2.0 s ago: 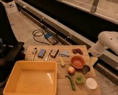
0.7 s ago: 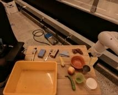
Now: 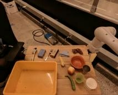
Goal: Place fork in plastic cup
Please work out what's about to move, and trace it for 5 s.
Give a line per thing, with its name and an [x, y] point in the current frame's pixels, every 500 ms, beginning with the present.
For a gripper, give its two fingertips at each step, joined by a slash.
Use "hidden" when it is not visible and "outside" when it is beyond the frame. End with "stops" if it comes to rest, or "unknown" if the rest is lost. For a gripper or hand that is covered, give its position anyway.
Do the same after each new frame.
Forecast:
robot's right gripper: [89, 62]/[85, 50] [81, 55]/[74, 44] [81, 55]/[74, 44] [76, 53]/[68, 43] [65, 51]/[55, 43] [62, 51]/[53, 43] [61, 49]/[51, 41] [57, 48]/[47, 40] [53, 49]/[44, 42] [53, 49]/[44, 42] [54, 48]/[44, 42]

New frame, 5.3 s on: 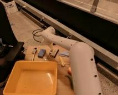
metal fork: [49, 55] [49, 55] [49, 55] [49, 55] [49, 55] [49, 55] [49, 55] [49, 55] [48, 55] [48, 53] [48, 52]
wooden brush: [55, 53] [55, 53] [55, 53] [55, 53] [55, 53] [56, 53] [57, 53] stops
robot's right gripper: [51, 49]/[42, 44] [51, 50]/[42, 44] [50, 50]/[41, 44] [50, 51]/[41, 46] [51, 52]/[43, 47] [52, 52]/[44, 47] [54, 52]/[45, 48] [54, 53]/[46, 48] [54, 53]/[46, 49] [51, 52]/[49, 50] [50, 51]/[50, 51]

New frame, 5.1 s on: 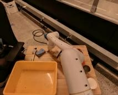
metal fork: [48, 51] [48, 51] [48, 51] [48, 51] [48, 50] [47, 49] [47, 46] [51, 45] [56, 44] [60, 46] [63, 48]
robot's right gripper: [50, 52]/[50, 51] [50, 52]/[50, 51] [50, 52]/[50, 51] [50, 52]/[50, 51] [48, 50]/[48, 50] [47, 49]/[47, 49] [49, 46]/[48, 45] [54, 40]/[53, 39] [61, 40]/[60, 40] [67, 46]/[67, 45] [69, 47]/[68, 47]

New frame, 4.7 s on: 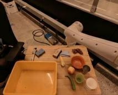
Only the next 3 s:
metal fork: [63, 48] [63, 48] [65, 50] [72, 53] [79, 56] [81, 60] [82, 62]
robot's right gripper: [69, 47]/[69, 46] [69, 47]/[69, 47] [70, 48]/[69, 48] [78, 50]/[77, 49] [83, 57]/[82, 56] [84, 61]/[83, 60] [84, 61]/[83, 61]

